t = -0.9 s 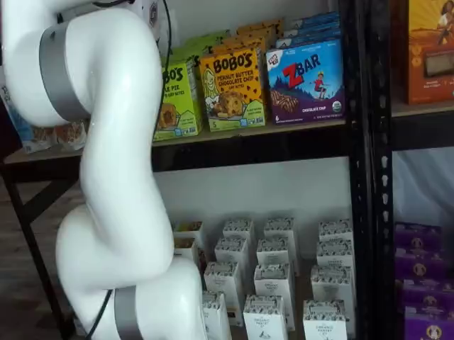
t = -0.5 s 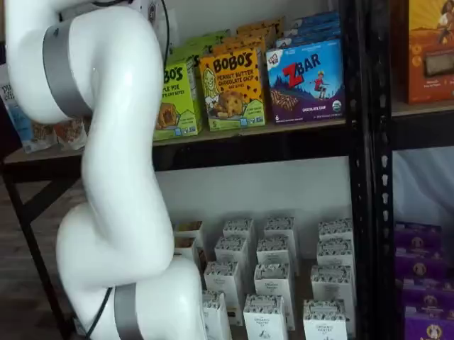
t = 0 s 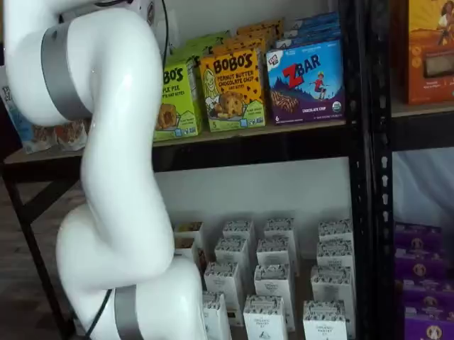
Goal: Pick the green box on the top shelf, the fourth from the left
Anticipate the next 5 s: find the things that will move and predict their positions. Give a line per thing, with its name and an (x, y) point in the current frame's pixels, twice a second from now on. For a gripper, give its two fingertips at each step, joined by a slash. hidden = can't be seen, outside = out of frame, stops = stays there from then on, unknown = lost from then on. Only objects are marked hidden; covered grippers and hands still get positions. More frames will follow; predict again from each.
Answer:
white gripper with black fingers: (136, 81)/(149, 72) (138, 77)/(150, 68) (144, 73)/(157, 64) (151, 73)/(164, 64) (157, 76)/(169, 67) (160, 80)/(172, 71) (160, 84)/(172, 75) (160, 88)/(172, 79) stops

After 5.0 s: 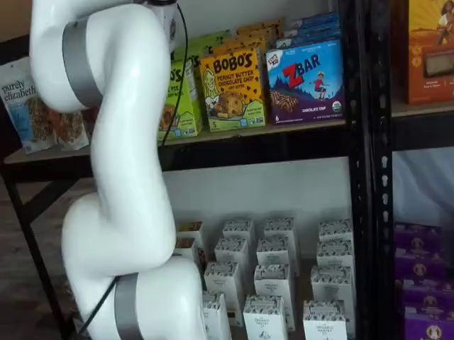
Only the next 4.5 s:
green Bobo's apple pie box: (172, 99) (172, 98) (170, 98) (166, 97) (162, 96) (162, 96) (163, 99) (164, 103) (166, 109) (170, 113)
white gripper with black fingers: (162, 88)/(170, 82) (162, 86)/(170, 81) (160, 85)/(167, 80) (156, 84)/(163, 79) (153, 83)/(160, 78) (152, 83)/(159, 78) (153, 87)/(161, 82) (155, 91)/(162, 86) (157, 97)/(164, 91) (162, 101)/(169, 96)

